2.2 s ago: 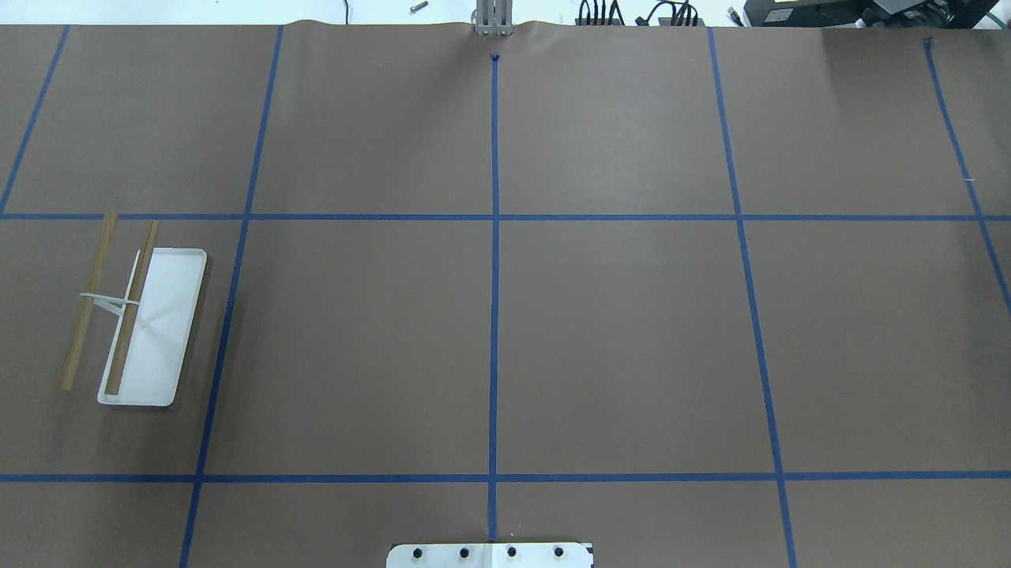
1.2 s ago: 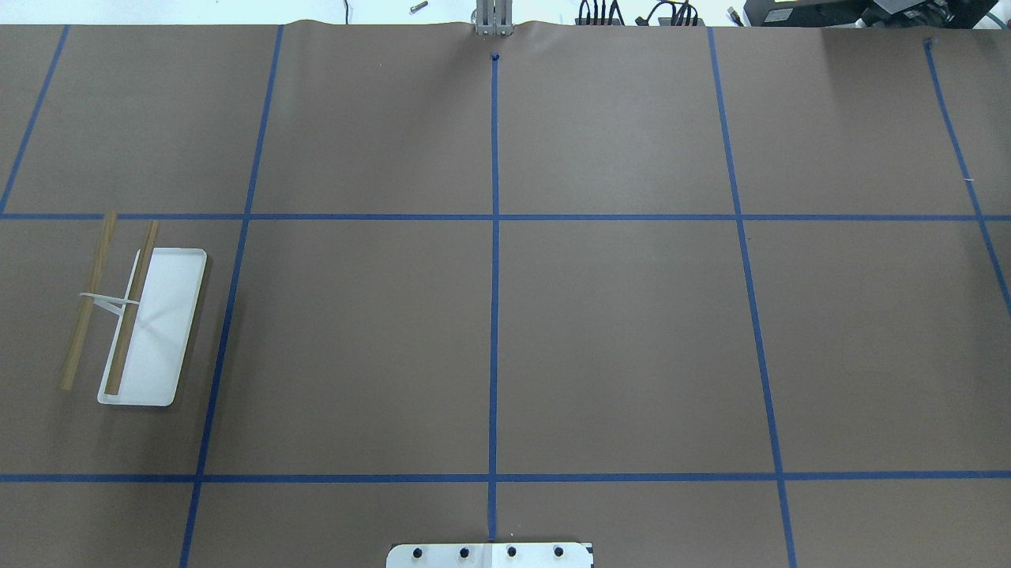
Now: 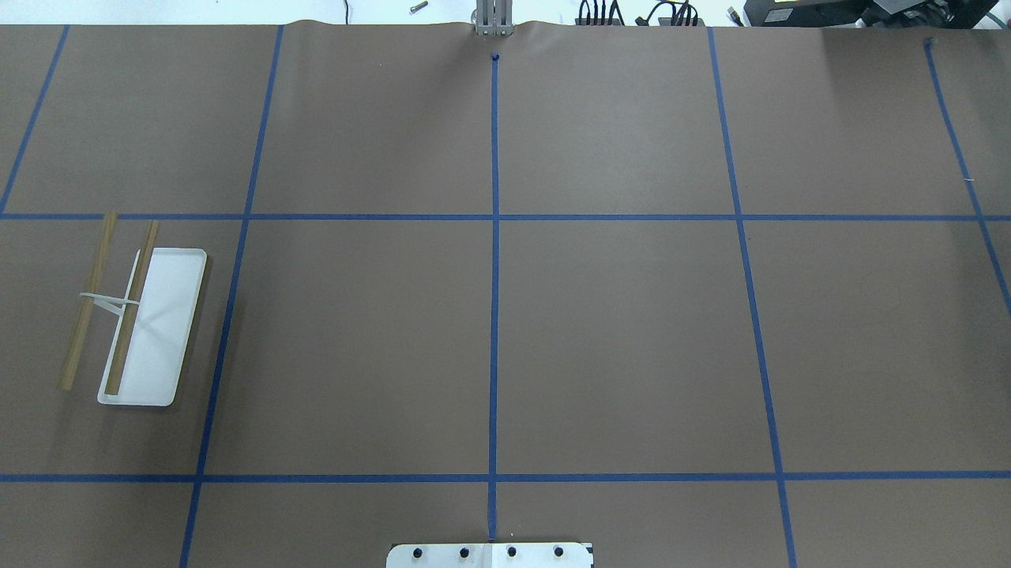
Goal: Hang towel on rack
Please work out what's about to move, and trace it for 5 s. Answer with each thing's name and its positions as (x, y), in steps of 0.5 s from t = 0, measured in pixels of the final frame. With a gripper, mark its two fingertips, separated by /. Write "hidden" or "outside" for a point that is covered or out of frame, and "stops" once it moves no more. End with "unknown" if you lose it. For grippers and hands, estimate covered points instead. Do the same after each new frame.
blue towel: hidden hidden (978, 141) (888, 118) (792, 109) (713, 122) (609, 167) (552, 191) (534, 197) stops
robot's left gripper: outside outside outside outside (77, 101)/(134, 73) (218, 107)/(274, 66) (319, 124)/(374, 73) (401, 153)/(453, 98) (449, 173)/(500, 117) (474, 201)/(526, 147) (496, 211)/(534, 172)
robot's right gripper: outside outside outside (986, 51)/(987, 51) (861, 45)/(862, 45) (764, 59)/(764, 59) (644, 116)/(645, 116) (565, 139)/(566, 139) (546, 150)/(547, 149) stops

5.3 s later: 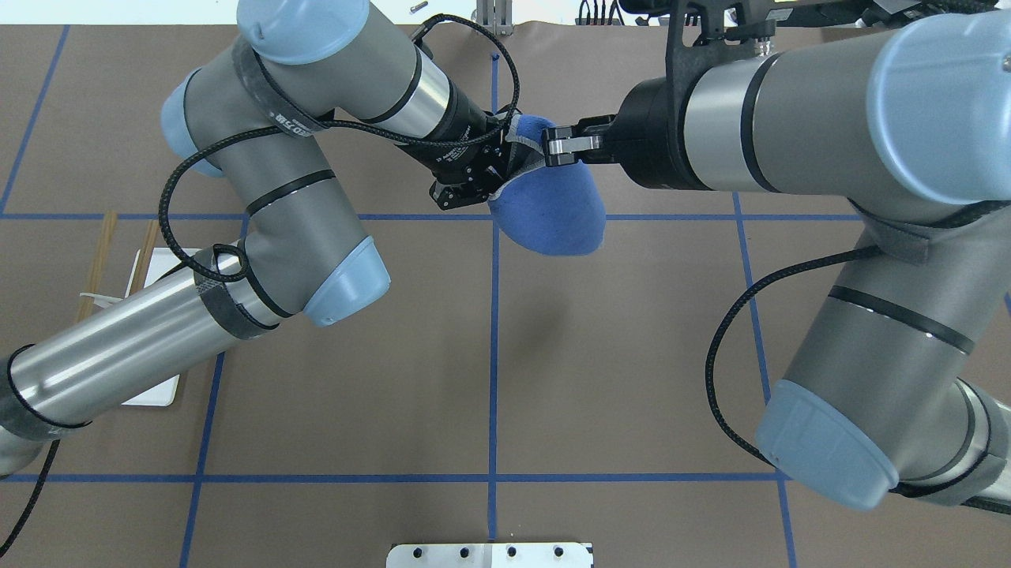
blue towel: (547, 194) (534, 195) (476, 194) (441, 210) (346, 197) (275, 214) (195, 261) (135, 297) (108, 300) (106, 300) (125, 300)
robot's left gripper: (514, 194)/(521, 187) (511, 178)/(511, 177) (481, 130)/(482, 129) (422, 110)/(423, 109) (315, 99)/(315, 98) (238, 156)/(238, 156) (157, 210)/(158, 210) (73, 245)/(74, 244) (17, 255)/(17, 254) outside/(4, 256) outside/(15, 240)
robot's right gripper: (546, 144)/(547, 144) (553, 149)/(553, 149) (578, 182)/(609, 177) (659, 159)/(732, 151) (812, 110)/(885, 93) (956, 122)/outside outside outside outside stops

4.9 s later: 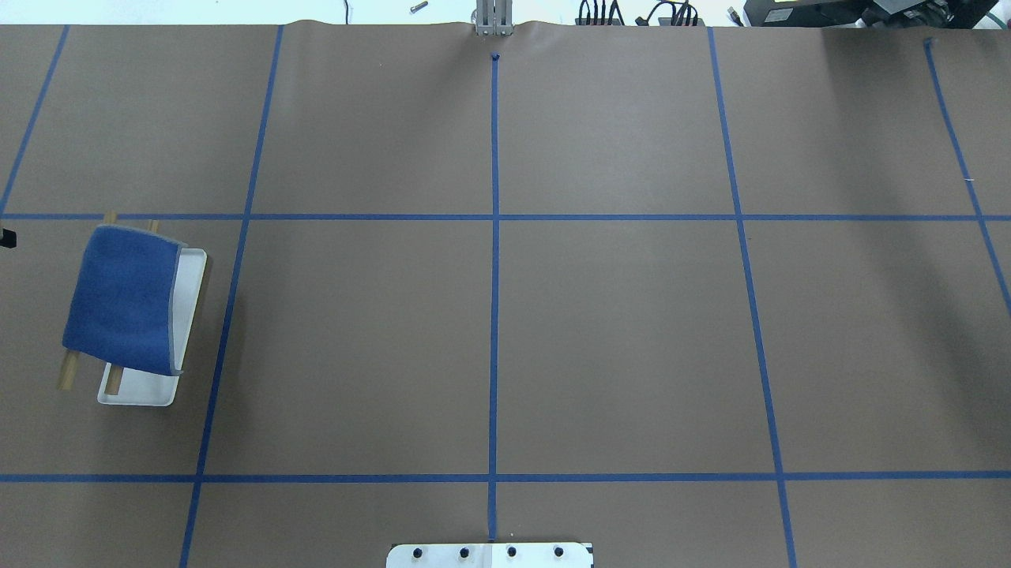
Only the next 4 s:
robot's left gripper: outside/(15, 242) outside outside outside outside stops

